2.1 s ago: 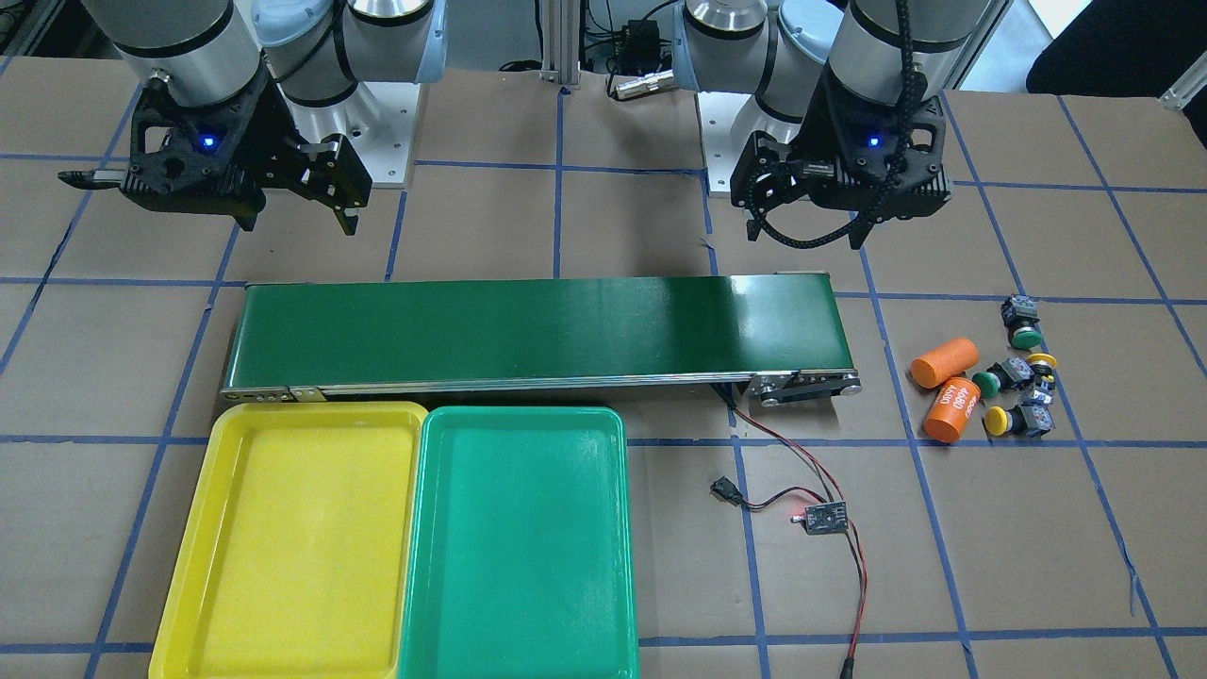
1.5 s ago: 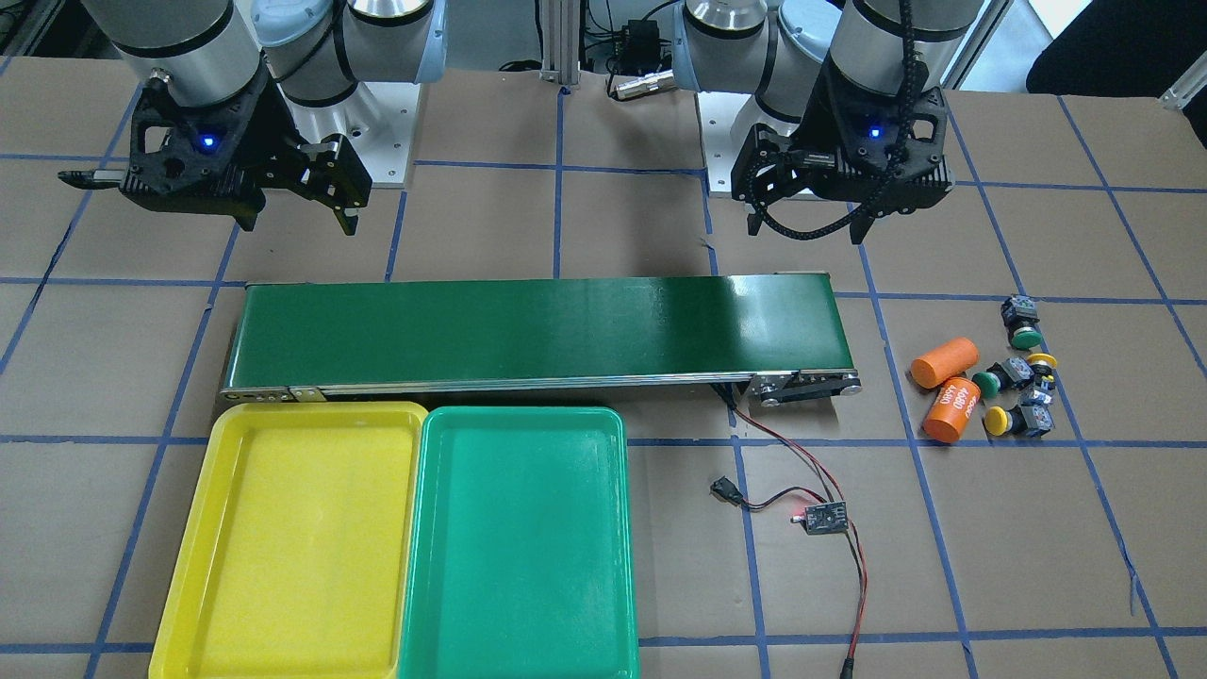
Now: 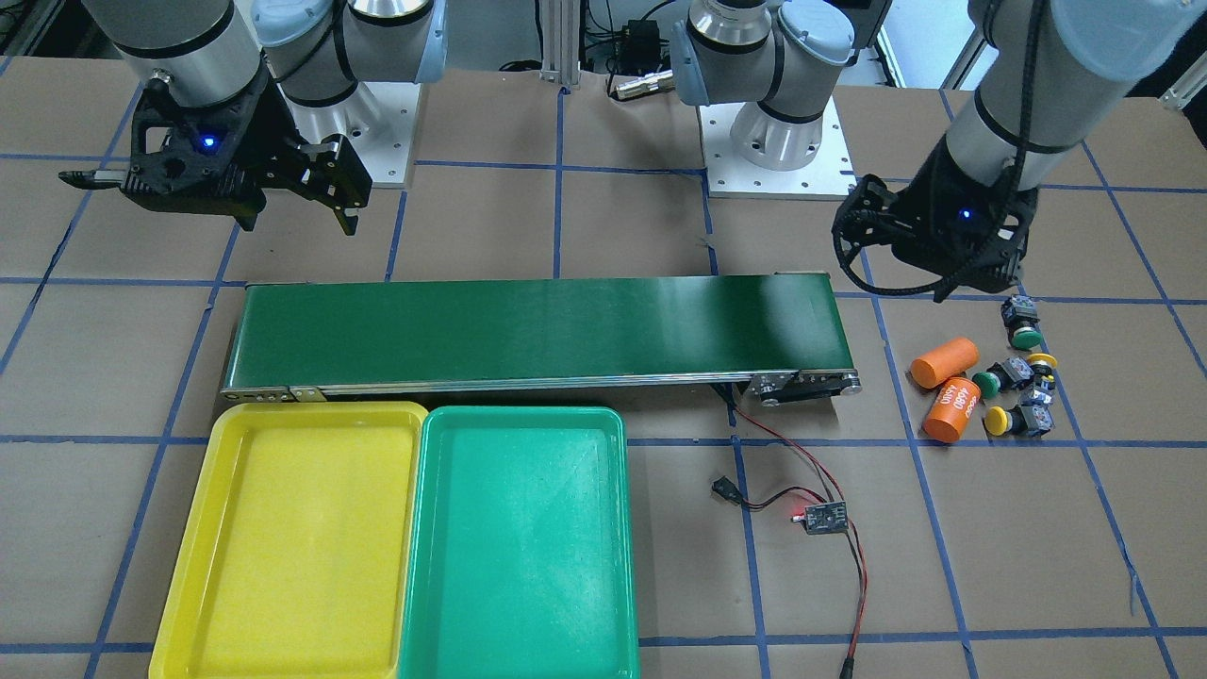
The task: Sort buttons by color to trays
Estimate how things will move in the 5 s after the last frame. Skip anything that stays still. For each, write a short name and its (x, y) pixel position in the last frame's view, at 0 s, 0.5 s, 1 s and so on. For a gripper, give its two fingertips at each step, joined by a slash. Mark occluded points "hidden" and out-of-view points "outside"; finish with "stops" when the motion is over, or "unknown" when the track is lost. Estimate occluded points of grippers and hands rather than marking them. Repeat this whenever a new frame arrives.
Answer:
orange cylinder with white print: (951, 407) (951, 407) (951, 407) (951, 407) (949, 412) (945, 423) (942, 434) (839, 391) (790, 365) (761, 346) (732, 328)
plain orange cylinder: (945, 360) (945, 360) (945, 360) (945, 360) (941, 356) (930, 344) (920, 331) (921, 333) (926, 338) (930, 344) (934, 349)
robot's left gripper: (932, 292)/(848, 261) (998, 387)/(924, 349) (1020, 454)/(953, 416) (991, 454)/(932, 416) (963, 441)/(910, 403) (951, 436)/(922, 414) (955, 454)/(924, 429) (853, 414)/(827, 383) (755, 341)/(741, 309) (738, 327)/(728, 295) (742, 334)/(727, 294)

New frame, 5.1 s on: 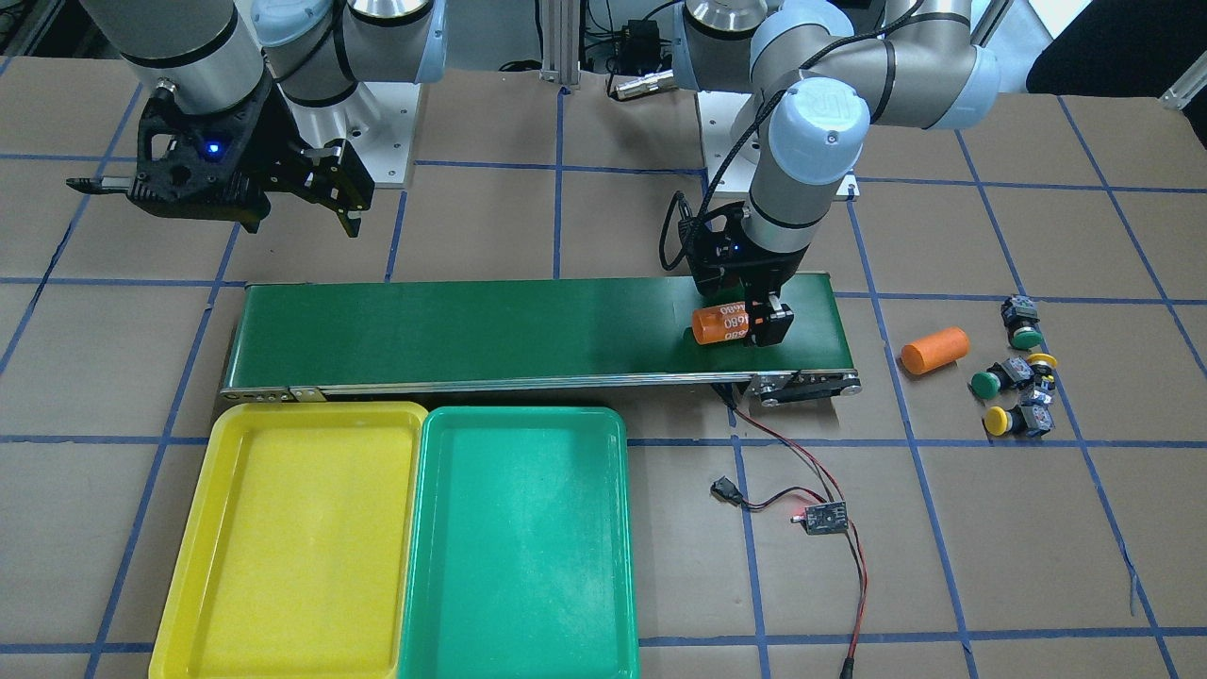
orange cylinder with white print: (724, 323) (712, 321) (698, 321) (683, 321) (669, 321) (655, 322) (641, 323) (627, 323) (614, 323) (600, 324) (587, 324)
plain orange cylinder: (935, 351) (941, 358) (944, 363) (947, 368) (947, 369) (948, 370) (949, 371) (951, 369) (908, 359) (818, 342) (728, 324)
robot's left gripper: (748, 338)/(729, 291) (834, 365)/(792, 311) (944, 386)/(892, 336) (973, 398)/(934, 344) (963, 394)/(937, 338) (952, 398)/(928, 343) (941, 394)/(928, 364) (946, 395)/(933, 365) (925, 387)/(914, 353) (818, 359)/(808, 325) (730, 345)/(719, 314)

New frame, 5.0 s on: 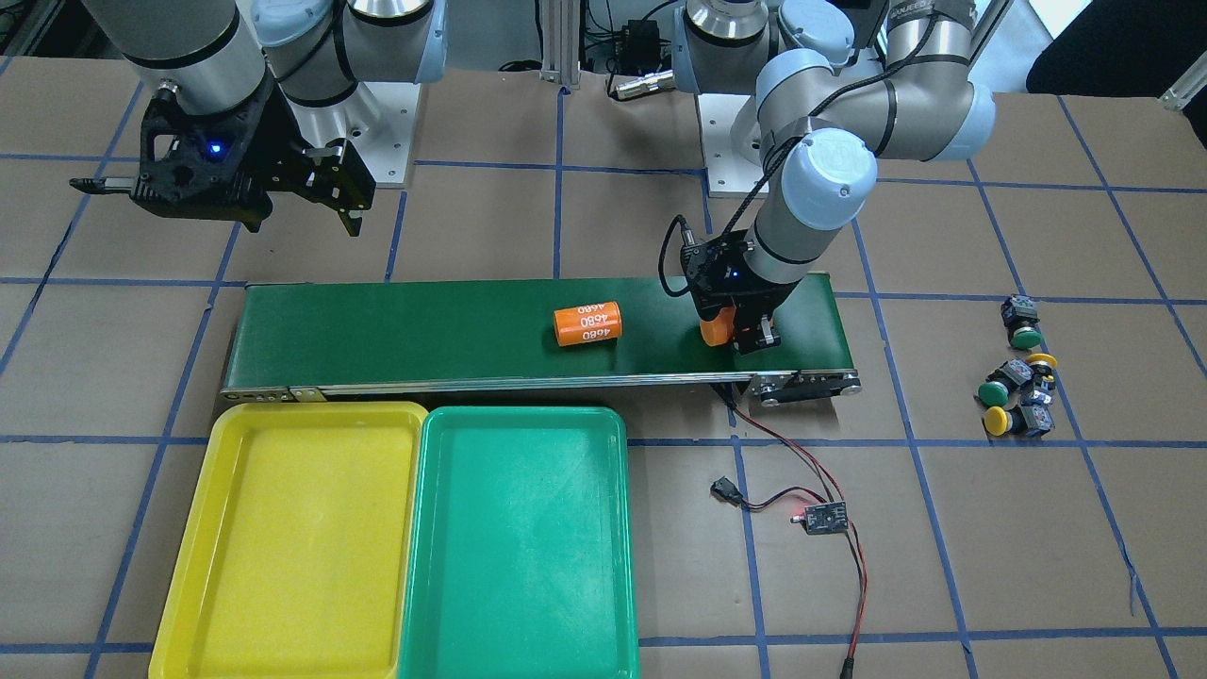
orange cylinder with white print: (586, 324) (573, 324) (559, 324) (546, 325) (532, 325) (519, 326) (505, 326) (490, 326) (476, 327) (462, 328) (448, 328)
plain orange cylinder: (728, 324) (714, 320) (699, 316) (686, 313) (673, 312) (660, 310) (647, 311) (636, 318) (625, 324) (610, 322) (596, 321)
robot's left gripper: (730, 345)/(719, 314) (747, 357)/(722, 304) (825, 378)/(790, 323) (944, 416)/(905, 359) (1041, 473)/(1005, 412) (1065, 472)/(1032, 413) (1043, 473)/(1013, 414) (1045, 475)/(1018, 422) (1065, 479)/(1035, 425) (1054, 471)/(1025, 414) (1040, 470)/(1014, 415)

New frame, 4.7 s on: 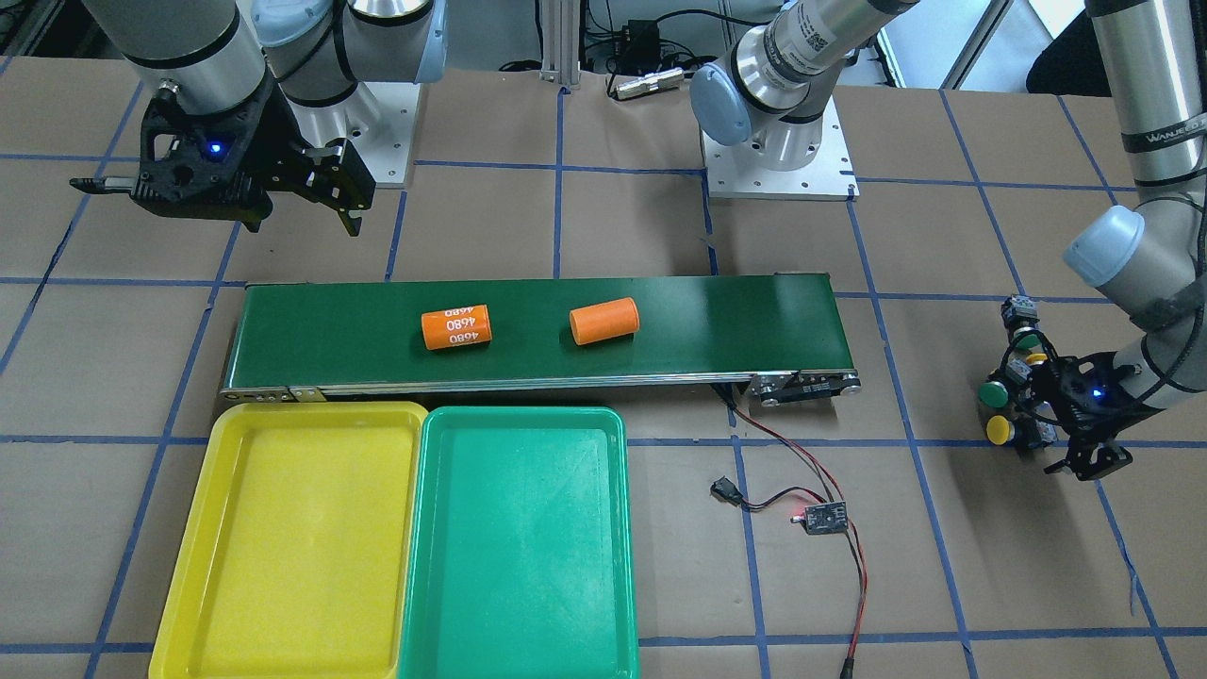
orange cylinder with white print: (456, 328) (441, 328) (426, 328) (412, 328) (396, 329) (381, 330) (366, 330) (351, 330) (337, 330) (321, 331) (306, 332)
plain orange cylinder: (603, 321) (590, 321) (575, 322) (561, 323) (546, 323) (532, 323) (517, 324) (503, 324) (489, 324) (474, 324) (458, 324)
yellow push button: (1018, 430) (1022, 437) (1009, 422) (974, 401) (867, 366) (760, 330) (747, 330) (733, 330) (719, 330) (706, 331) (692, 332)
robot's left gripper: (1047, 469)/(1019, 413) (1034, 469)/(1011, 421) (1026, 451)/(1014, 425) (972, 407)/(962, 379) (836, 342)/(832, 315) (771, 343)/(765, 312) (802, 362)/(789, 314) (914, 385)/(891, 336) (987, 407)/(955, 361) (1006, 417)/(970, 371) (998, 415)/(968, 377)
robot's right gripper: (354, 230)/(263, 226) (354, 230)/(263, 226) (354, 230)/(263, 226) (354, 230)/(263, 226) (354, 228)/(262, 225) (347, 230)/(253, 226) (341, 231)/(247, 226) (355, 245)/(265, 240) (362, 264)/(274, 260) (398, 266)/(313, 282) (407, 243)/(335, 291)

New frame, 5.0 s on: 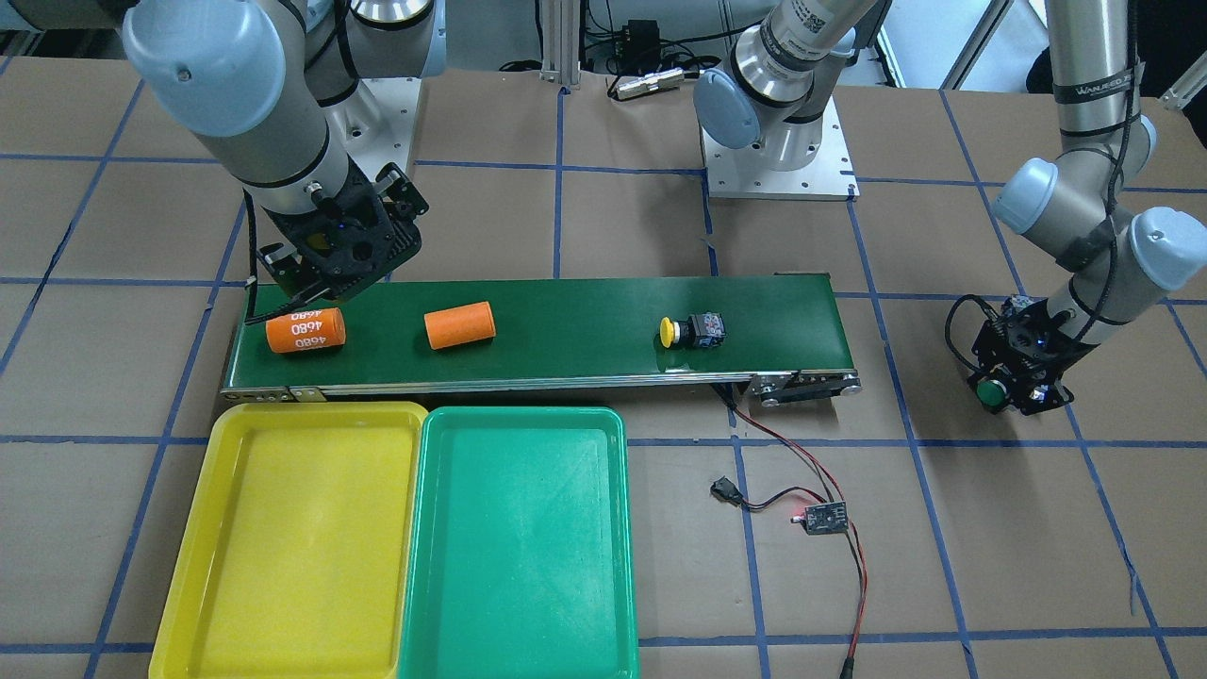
orange cylinder with white print: (305, 332) (290, 332) (275, 332) (260, 331) (246, 330) (221, 341) (187, 361) (153, 380) (145, 383) stops
plain orange cylinder: (458, 324) (445, 325) (431, 326) (417, 326) (402, 326) (389, 327) (375, 327) (361, 328) (348, 328) (334, 328) (320, 329)
yellow push button: (692, 332) (679, 332) (665, 332) (652, 333) (639, 333) (627, 334) (614, 334) (601, 334) (587, 334) (574, 334) (561, 334)
green push button: (1005, 383) (979, 377) (953, 371) (876, 351) (784, 328) (736, 318) (724, 319) (712, 320) (700, 321) (688, 321) (676, 321)
robot's left gripper: (998, 415)/(968, 377) (986, 410)/(969, 388) (953, 405)/(936, 381) (825, 374)/(816, 346) (743, 335)/(737, 308) (783, 356)/(764, 303) (919, 388)/(874, 336) (1037, 426)/(975, 383) (1088, 441)/(1023, 406) (1065, 415)/(1006, 387) (1037, 409)/(1008, 395)
robot's right gripper: (407, 243)/(335, 291) (419, 243)/(368, 308) (422, 292)/(380, 361) (467, 270)/(428, 337) (479, 279)/(456, 346) (464, 277)/(458, 344) (461, 286)/(454, 350) (457, 282)/(449, 342) (465, 278)/(457, 341) (474, 272)/(467, 334) (475, 271)/(468, 333)

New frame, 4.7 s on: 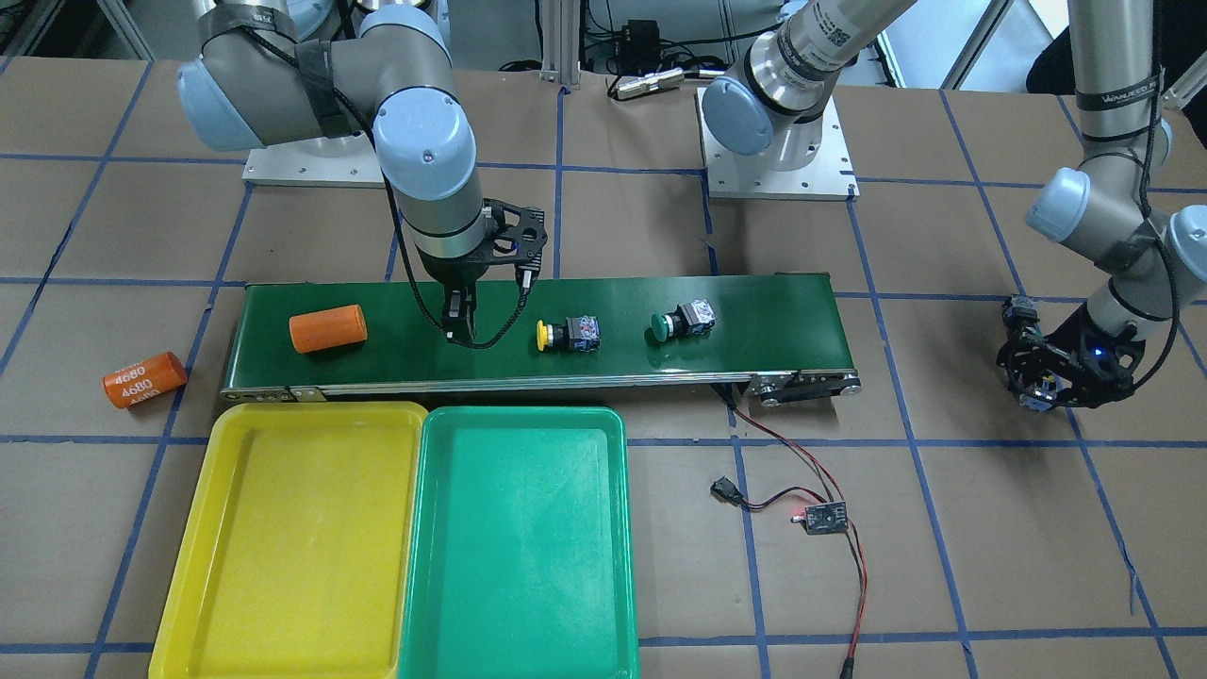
plain orange cylinder: (328, 328) (314, 329) (300, 330) (286, 330) (272, 330) (257, 330) (242, 330) (227, 332) (211, 367) (194, 403) (186, 416)
yellow push button: (568, 334) (555, 335) (542, 335) (529, 336) (515, 336) (502, 337) (489, 338) (476, 338) (457, 338) (437, 338) (403, 368)
green push button: (683, 321) (670, 321) (658, 322) (646, 323) (632, 323) (620, 323) (608, 323) (595, 324) (582, 324) (568, 324) (554, 324)
amber-yellow push button: (1039, 381) (1000, 369) (962, 357) (909, 340) (814, 311) (791, 321) (776, 324) (765, 324) (752, 325) (739, 326) (726, 326)
robot's left gripper: (1046, 410)/(1004, 390) (1037, 414)/(1013, 402) (1012, 413)/(991, 395) (886, 364)/(874, 342) (796, 329)/(791, 308) (800, 343)/(789, 304) (951, 351)/(906, 301) (1039, 343)/(980, 305) (1061, 333)/(1002, 304) (1054, 334)/(999, 308) (1034, 334)/(1001, 319)
robot's right gripper: (475, 271)/(468, 333) (475, 275)/(468, 336) (475, 277)/(468, 337) (473, 287)/(466, 347) (473, 292)/(465, 351) (474, 296)/(466, 356) (474, 297)/(467, 356) (473, 297)/(466, 354) (462, 306)/(456, 352) (420, 326)/(417, 348) (400, 334)/(396, 355)

